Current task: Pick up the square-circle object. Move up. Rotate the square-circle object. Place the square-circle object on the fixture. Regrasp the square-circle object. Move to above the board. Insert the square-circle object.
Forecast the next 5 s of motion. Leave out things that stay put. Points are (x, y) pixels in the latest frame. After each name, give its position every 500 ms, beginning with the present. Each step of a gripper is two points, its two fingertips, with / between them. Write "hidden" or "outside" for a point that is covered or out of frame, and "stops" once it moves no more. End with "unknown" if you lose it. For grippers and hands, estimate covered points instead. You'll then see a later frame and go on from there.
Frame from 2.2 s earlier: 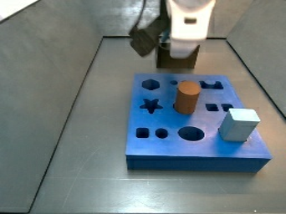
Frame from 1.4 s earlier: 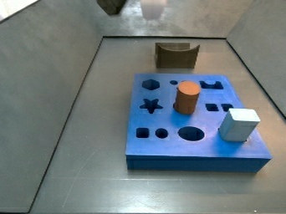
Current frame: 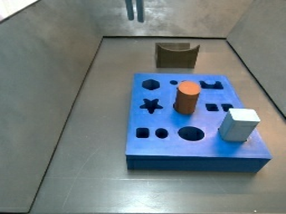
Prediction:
light blue two-pronged square-circle object: (133, 0) (130, 4) (129, 6) (127, 6) (127, 7) (126, 8) (125, 18) (126, 34) (127, 41) stops
gripper: outside outside outside outside outside outside outside (120, 23)/(134, 24) (121, 27)/(134, 27) (121, 27)/(134, 27) (113, 21)/(143, 21)

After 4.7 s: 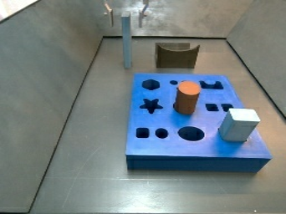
gripper: (115, 27)/(140, 27) (112, 11)/(142, 11) (110, 4)/(141, 2) (111, 6)/(139, 1) (115, 7)/(135, 0) (119, 8)/outside (125, 8)/outside (131, 8)/outside (135, 7)/(116, 0) (139, 6)/(113, 1) (141, 4)/(110, 3)

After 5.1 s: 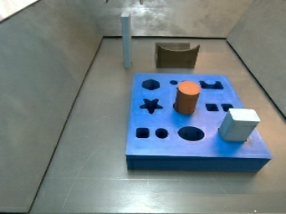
light blue two-pronged square-circle object: (127, 41) (127, 41) (125, 33) (124, 25) (122, 12) (120, 0) (121, 0) (125, 0) (136, 0) (138, 0) (133, 1)
gripper: (141, 4)/(110, 3) (140, 11)/(110, 10) (140, 31)/(112, 30) (132, 22)/(119, 22) outside outside outside outside outside outside outside

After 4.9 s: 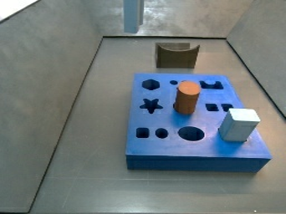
light blue two-pronged square-circle object: (134, 0) (131, 7) (130, 34) (136, 51) (144, 59) (152, 69) (158, 83) (157, 95) (154, 101) (155, 99) (156, 96)
gripper: outside outside (142, 14)/(123, 7) (138, 47)/(126, 36) (150, 50)/(142, 40) (154, 65)/(149, 53) (163, 79)/(158, 65) (159, 97)/(154, 79) (154, 102)/(150, 84) (149, 99)/(149, 81) (158, 97)/(159, 80)

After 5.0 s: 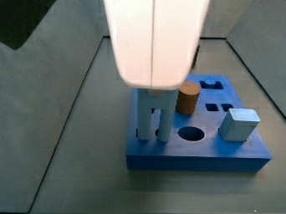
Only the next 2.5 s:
light blue two-pronged square-circle object: (156, 96) (156, 95) (155, 94) (154, 92) (151, 106) (152, 117)
gripper: (158, 97)/(159, 80) (153, 94)/(155, 78) (155, 93)/(156, 77) (155, 93)/(156, 77) (152, 109)/(152, 93) (153, 121)/(153, 105)

